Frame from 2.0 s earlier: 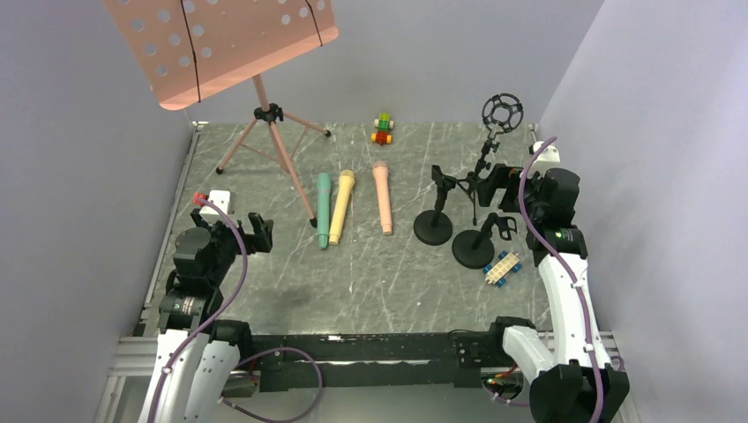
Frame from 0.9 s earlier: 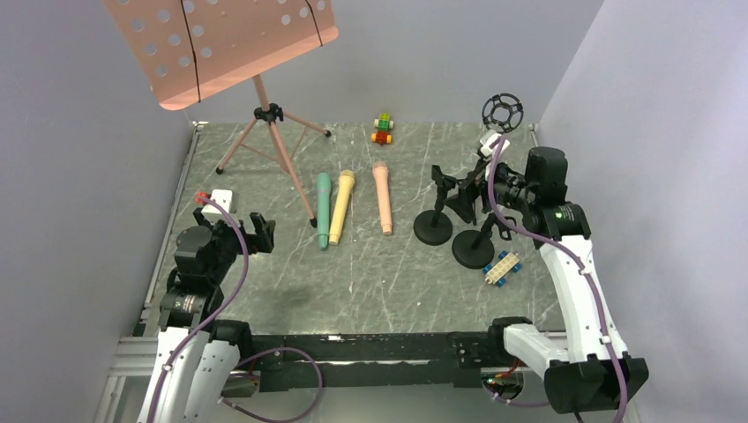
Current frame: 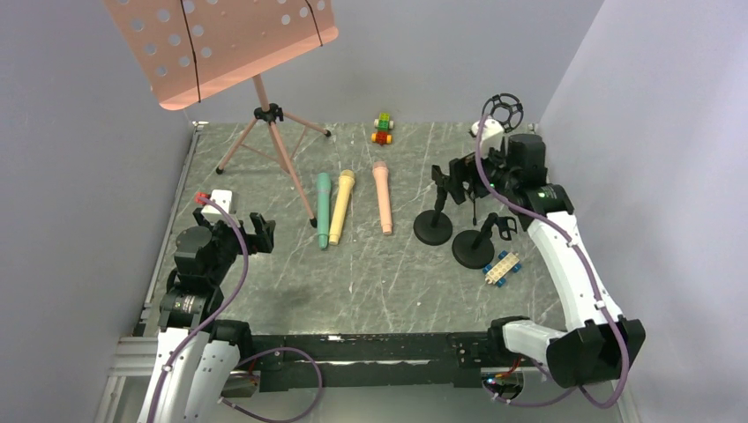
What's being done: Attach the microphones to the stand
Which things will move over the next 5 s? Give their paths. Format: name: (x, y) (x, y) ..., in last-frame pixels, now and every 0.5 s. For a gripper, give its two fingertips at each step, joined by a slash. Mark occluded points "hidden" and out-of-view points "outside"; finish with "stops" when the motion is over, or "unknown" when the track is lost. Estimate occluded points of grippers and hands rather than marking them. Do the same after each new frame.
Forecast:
black round-base microphone stand with clip: (480, 242) (480, 242) (480, 242) (477, 243) (464, 248) (452, 253) (433, 262) (410, 273) (404, 276) stops
robot's left gripper: (237, 218)/(273, 221) (239, 218)/(275, 222) (239, 218)/(275, 222) (239, 218)/(275, 222) (240, 218)/(275, 222) (240, 218)/(276, 222) (241, 218)/(276, 222) (241, 217)/(276, 221) (258, 213)/(290, 224) (352, 278)/(368, 308) (395, 249)/(417, 278)
robot's right gripper: (445, 184)/(475, 169) (488, 204)/(516, 183) (478, 225)/(492, 205) (487, 223)/(495, 211) (487, 222)/(491, 217) (465, 231)/(467, 224) (418, 255)/(418, 248) (393, 260)/(393, 249) (388, 245)/(389, 222) (444, 224)/(455, 202) (453, 222)/(462, 203)

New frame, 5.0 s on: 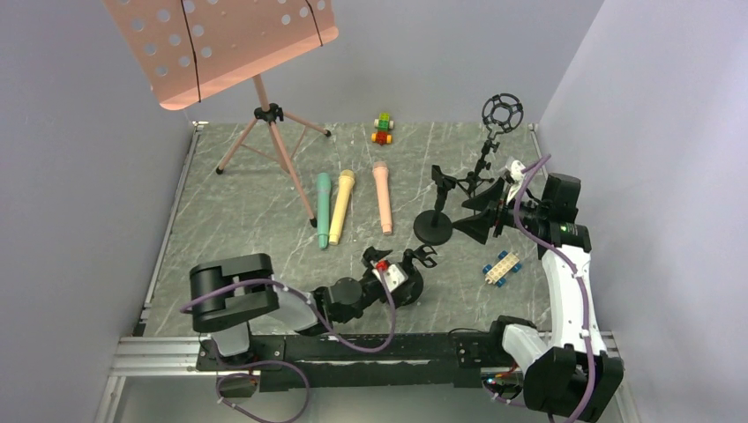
black round-base microphone stand with clip: (404, 276) (404, 276) (404, 276) (400, 275) (389, 273) stops
robot's left gripper: (394, 251)/(416, 279) (401, 249)/(420, 269) (400, 258)/(415, 273) (406, 263)/(409, 266) (390, 262)/(393, 266) (367, 253)/(389, 279) (315, 239)/(345, 250) (311, 205)/(342, 205) (332, 189)/(360, 193) (338, 183)/(364, 189) (337, 196)/(360, 202)

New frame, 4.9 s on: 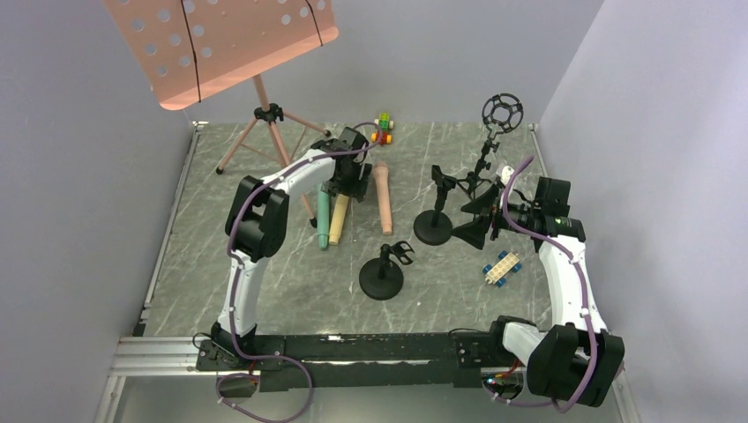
yellow microphone: (341, 206) (346, 207) (347, 205) (344, 190) (342, 184) (365, 191) (385, 187) (387, 188) (379, 190) (347, 197) (338, 219)
robot's left gripper: (336, 196)/(360, 201) (342, 197)/(360, 200) (344, 197)/(357, 199) (345, 185)/(355, 187) (340, 161)/(350, 163) (368, 173)/(378, 178) (383, 167)/(394, 172) (386, 165)/(397, 169) (378, 169)/(389, 174) (348, 172)/(358, 176) (335, 202)/(345, 208)
robot's right gripper: (450, 230)/(461, 208) (450, 231)/(461, 209) (450, 232)/(461, 209) (450, 233)/(461, 210) (440, 236)/(447, 210) (387, 231)/(390, 202) (377, 222)/(380, 204) (379, 221)/(379, 212) (383, 231)/(384, 208) (408, 240)/(411, 206) (420, 253)/(420, 251)

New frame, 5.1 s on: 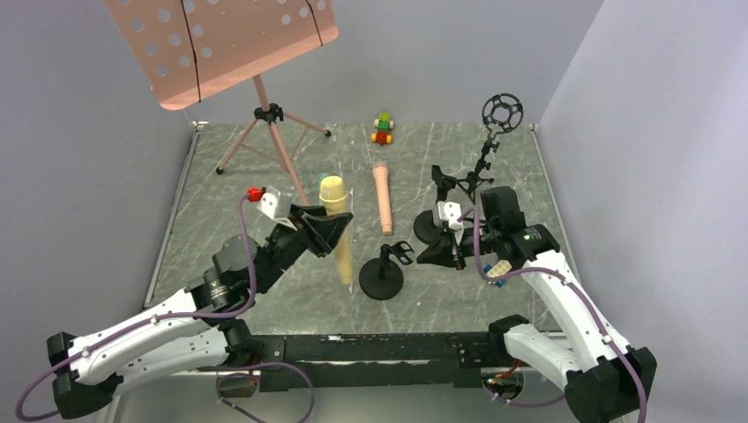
yellow microphone: (339, 227) (352, 239) (358, 230) (358, 210) (378, 199) (389, 199) (386, 204) (386, 212) (382, 219) stops
robot's left gripper: (340, 207)/(350, 212) (353, 220)/(364, 226) (361, 214)/(372, 219) (356, 201)/(366, 207) (382, 174)/(393, 178) (387, 182)/(398, 186) (384, 184)/(395, 188) (385, 193)/(397, 198) (380, 204)/(392, 208) stops
robot's right gripper: (417, 260)/(417, 259) (408, 255)/(408, 254) (405, 259)/(405, 248) (404, 260)/(406, 243) (404, 260)/(406, 243) (404, 260)/(405, 242) (404, 261)/(405, 243) (404, 261)/(405, 243) (404, 262)/(405, 244) (405, 268)/(406, 245) (422, 257)/(426, 232)

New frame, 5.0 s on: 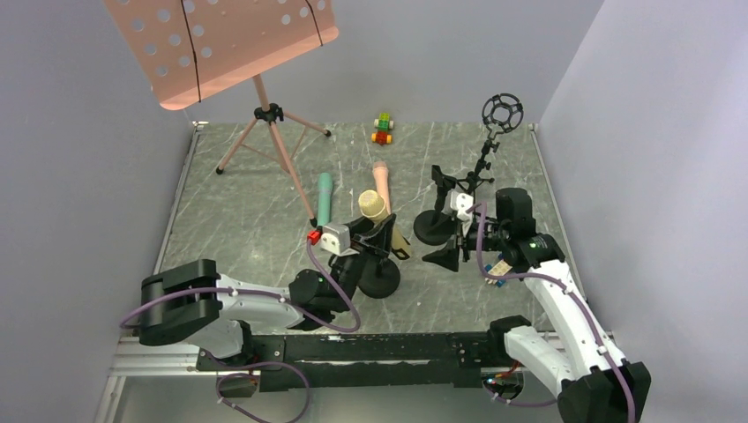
yellow microphone: (385, 223) (391, 231) (393, 235) (389, 237) (389, 238) (389, 238) (389, 238) (391, 239) (394, 241) (398, 246) (401, 249)
robot's left gripper: (381, 209)/(394, 213) (388, 216)/(400, 220) (389, 221)/(401, 224) (379, 221)/(408, 230) (367, 220)/(399, 228) (362, 223)/(393, 225) (371, 215)/(394, 215) (376, 217)/(393, 217) (381, 220)/(397, 220) (387, 225)/(403, 226) (389, 229)/(405, 230)

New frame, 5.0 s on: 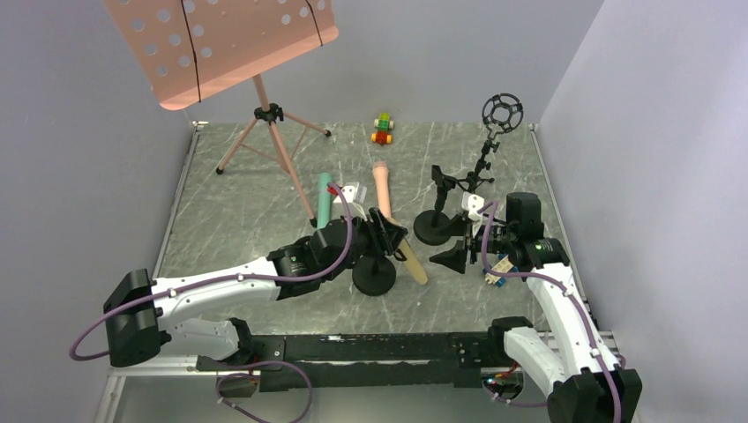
robot's left gripper: (389, 229)/(405, 230) (381, 232)/(403, 234) (357, 221)/(387, 228) (316, 250)/(342, 265) (315, 260)/(338, 276) (325, 263)/(348, 283) (338, 265)/(359, 293) (358, 255)/(377, 283) (375, 249)/(388, 270) (375, 257)/(385, 273) (379, 256)/(387, 267)
robot's right gripper: (430, 258)/(434, 233) (430, 258)/(434, 232) (429, 265)/(434, 233) (417, 277)/(414, 241) (399, 262)/(401, 230) (391, 265)/(392, 235) (408, 262)/(409, 227) (425, 263)/(428, 227) stops

